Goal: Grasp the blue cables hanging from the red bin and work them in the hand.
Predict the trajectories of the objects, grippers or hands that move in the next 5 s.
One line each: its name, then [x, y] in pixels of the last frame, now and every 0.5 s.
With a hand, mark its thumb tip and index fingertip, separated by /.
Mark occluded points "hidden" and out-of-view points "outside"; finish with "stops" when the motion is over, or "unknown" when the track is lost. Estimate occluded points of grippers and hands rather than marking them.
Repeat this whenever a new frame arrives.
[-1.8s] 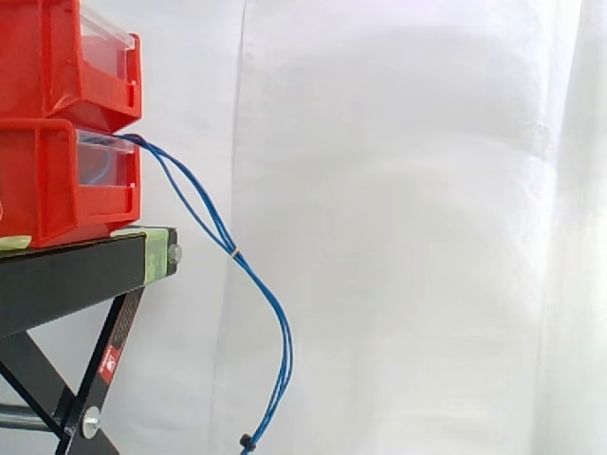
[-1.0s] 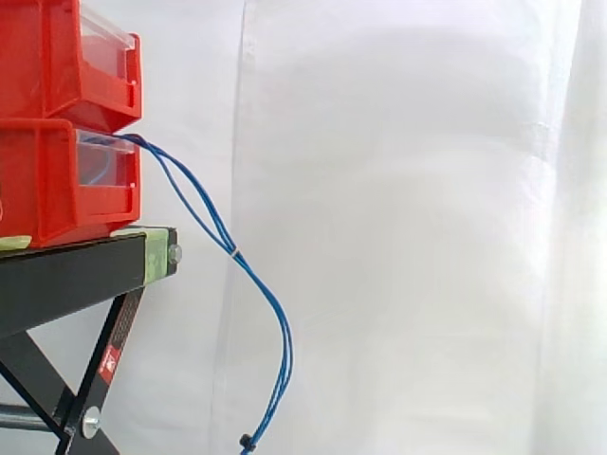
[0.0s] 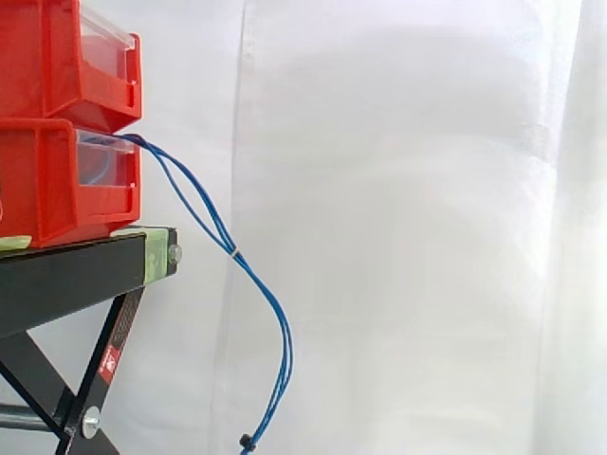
five-fingered robot hand: outside outside outside outside [497, 56]/[343, 204] [466, 193]/[343, 313] [417, 271]/[323, 370] [357, 266]/[290, 344] [315, 261]/[262, 325] [289, 257]/[230, 320] [263, 259]/[197, 322]

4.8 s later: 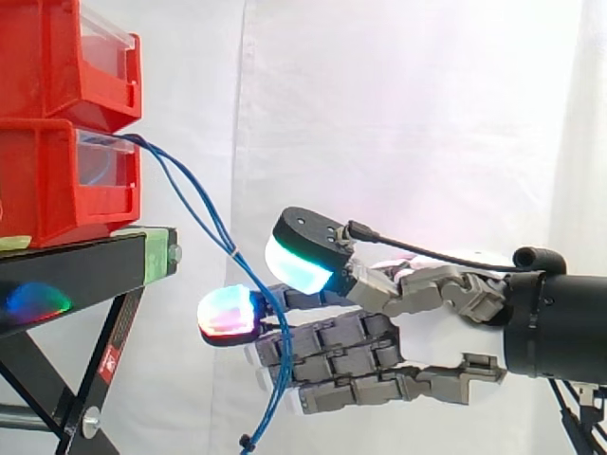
blue cable bundle: [254, 278] [252, 279] [249, 281] [259, 276] [284, 264] [287, 268] [285, 267] stops
five-fingered robot hand: [272, 256]/[206, 318] [249, 263]/[184, 329] [227, 269]/[161, 340] [222, 281]/[154, 360] [211, 295]/[138, 387] [208, 303]/[127, 400] [205, 307]/[116, 407] [207, 309]/[124, 425] [209, 309]/[136, 446] [210, 310]/[127, 404] [210, 320]/[143, 404]

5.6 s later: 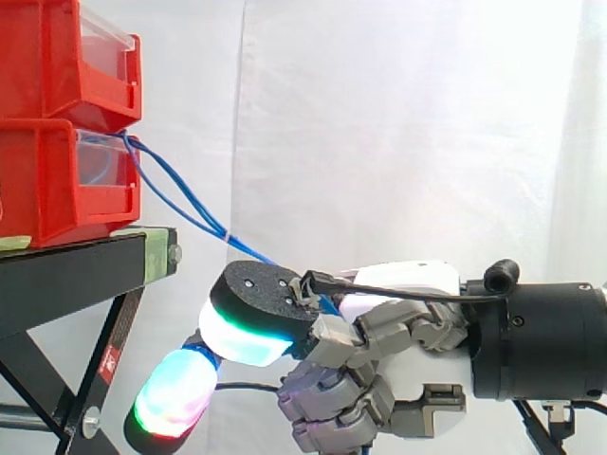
blue cable bundle: [281, 267] [281, 267] [281, 267] [281, 267] [281, 267] [281, 268] [281, 269] [283, 275] [287, 286] [289, 295] [292, 286]
five-fingered robot hand: [207, 326]/[147, 415] [205, 324]/[144, 417] [205, 324]/[142, 417] [205, 324]/[139, 416] [205, 324]/[139, 416] [204, 327]/[138, 416] [202, 336]/[139, 417] [202, 353]/[144, 426] [208, 374]/[153, 443] [213, 390]/[158, 453] [216, 378]/[162, 446]

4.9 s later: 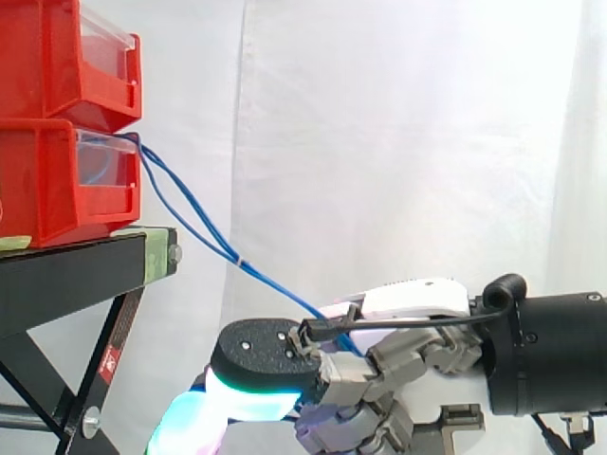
blue cable bundle: [289, 294] [302, 257] [335, 223] [392, 194] [397, 172] [393, 143] [388, 115] [379, 100] [374, 98] [371, 100] [368, 96]
five-fingered robot hand: [213, 390]/[158, 453] [228, 330]/[176, 410] [287, 276]/[240, 358] [378, 222]/[328, 297] [383, 179]/[329, 259] [375, 134]/[327, 211] [367, 90]/[325, 164] [354, 69]/[319, 144] [338, 73]/[317, 137] [328, 82]/[318, 132] [324, 77]/[315, 130]

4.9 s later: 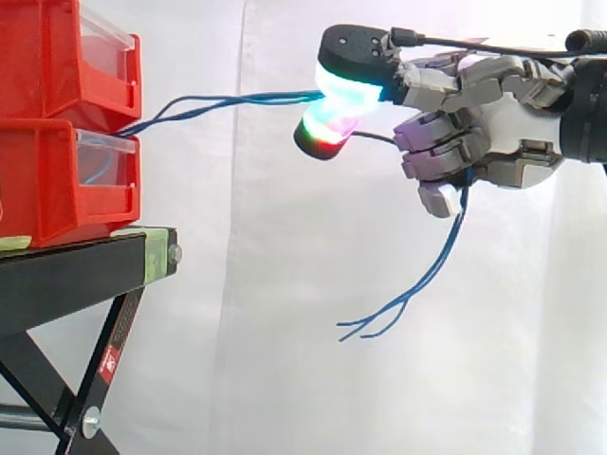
blue cable bundle: [368, 97] [370, 94] [379, 113] [357, 92] [358, 91] [359, 99] [359, 99] [358, 100] [357, 98] [354, 88] [347, 81]
five-fingered robot hand: [323, 80]/[314, 129] [325, 68]/[321, 133] [329, 102]/[324, 162] [301, 72]/[299, 145] [301, 64]/[295, 150] [295, 88]/[293, 143] [291, 88]/[292, 139] [286, 87]/[292, 136] [282, 83]/[291, 130] [280, 62]/[286, 118] [271, 44]/[276, 110]

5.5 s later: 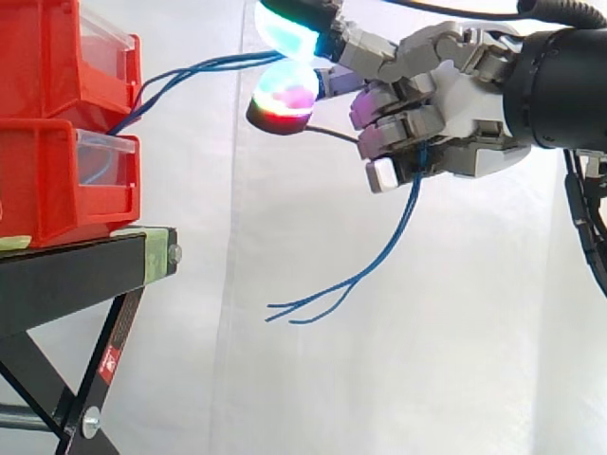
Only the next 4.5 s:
blue cable bundle: [340, 73] [344, 92] [335, 74] [333, 74] [334, 76] [335, 78] [333, 77] [332, 76] [331, 78] [332, 81]
five-fingered robot hand: [263, 26]/[266, 101] [254, 73]/[261, 120] [255, 20]/[252, 88] [252, 35]/[249, 85] [249, 47]/[248, 87] [246, 51]/[246, 90] [245, 56]/[243, 93] [244, 60]/[240, 97] [243, 66]/[238, 101] [240, 65]/[237, 104]

